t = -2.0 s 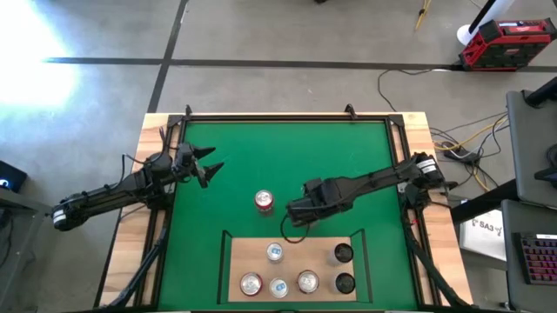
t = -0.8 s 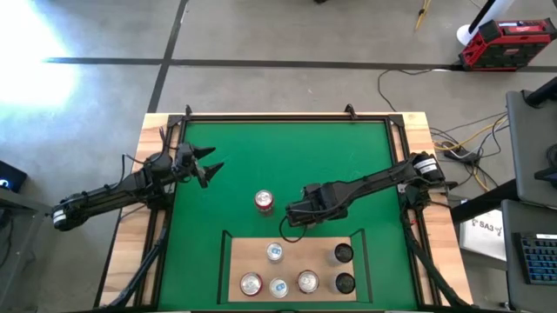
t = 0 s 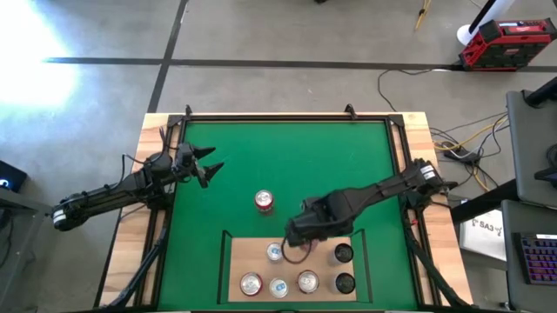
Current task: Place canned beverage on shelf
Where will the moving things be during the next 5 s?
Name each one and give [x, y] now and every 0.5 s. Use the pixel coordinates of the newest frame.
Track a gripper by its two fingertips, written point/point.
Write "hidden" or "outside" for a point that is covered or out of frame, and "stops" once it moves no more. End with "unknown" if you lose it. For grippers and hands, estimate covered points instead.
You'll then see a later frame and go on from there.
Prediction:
silver and red soda can: [308, 240] [306, 249] stops
robot's right gripper: [301, 240]/[319, 236] [298, 255]/[316, 250] [296, 258]/[315, 253] [296, 259]/[315, 253] [297, 260]/[314, 249] [298, 260]/[314, 249] [298, 261]/[314, 249] [295, 262]/[315, 249] [296, 257]/[316, 246] [287, 224]/[309, 214] [270, 202]/[291, 195]

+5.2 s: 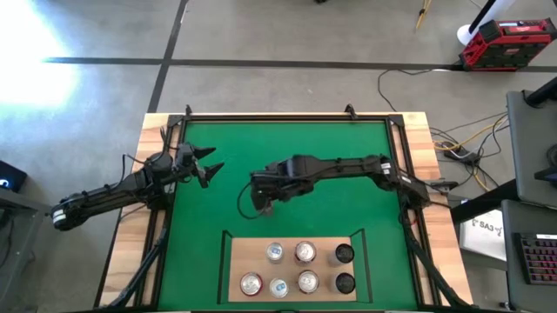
robot's left gripper: [216, 149]/[224, 163] [216, 150]/[224, 163] [216, 149]/[224, 163] [216, 150]/[224, 163] [216, 150]/[224, 163] [216, 150]/[224, 163] [216, 150]/[224, 163] [216, 149]/[224, 162] [219, 153]/[224, 160] [225, 164]/[236, 165] [234, 177]/[255, 175]
robot's right gripper: [265, 200]/[285, 193] [274, 190]/[293, 182] [292, 190]/[306, 183] [325, 188]/[327, 180] [341, 191]/[339, 179] stops

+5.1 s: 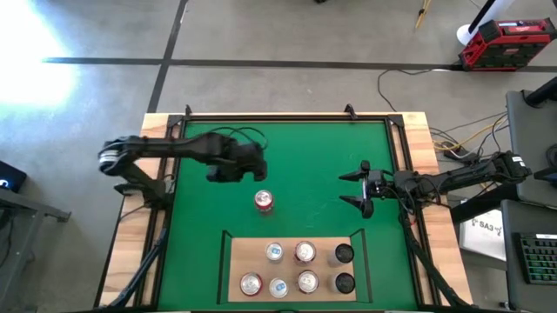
red soda can: [264, 202] [264, 202] [265, 203] [266, 202] [262, 207] [255, 221] [252, 238] [249, 252] stops
robot's left gripper: [237, 179]/[258, 179] [252, 192]/[274, 194] [256, 199]/[279, 199] [258, 202]/[279, 202] [257, 204]/[274, 204] [242, 224]/[260, 222] [239, 246]/[258, 245] [239, 254]/[258, 253] stops

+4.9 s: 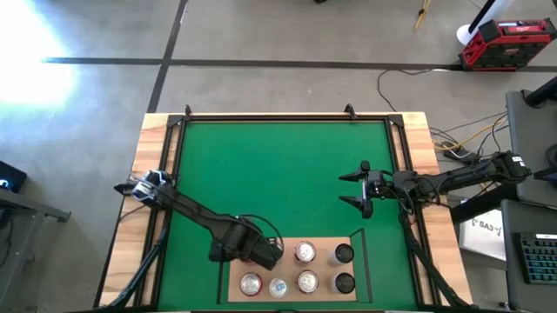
robot's left gripper: [238, 256]/[259, 255] [236, 245]/[260, 244] [249, 174]/[266, 191] [238, 158]/[255, 174] [253, 153]/[260, 171] [223, 150]/[229, 167] [210, 146]/[220, 159] [204, 145]/[214, 157] stops
robot's right gripper: [339, 196]/[339, 177] [339, 196]/[339, 177] [339, 196]/[339, 177] [339, 196]/[339, 177] [339, 196]/[339, 178] [339, 196]/[339, 178] [339, 196]/[339, 178] [339, 196]/[339, 178] [339, 196]/[339, 178] [346, 182]/[347, 164] [374, 143]/[379, 129]

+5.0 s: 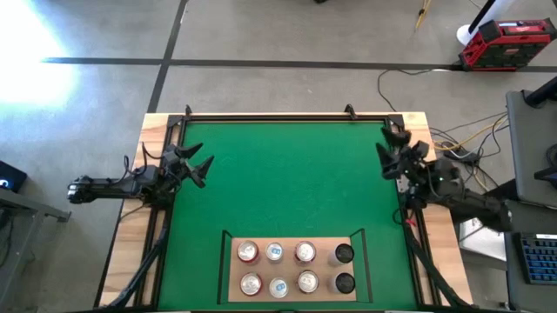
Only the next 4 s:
robot's right gripper: [374, 143]/[379, 129] [378, 133]/[386, 121] stops

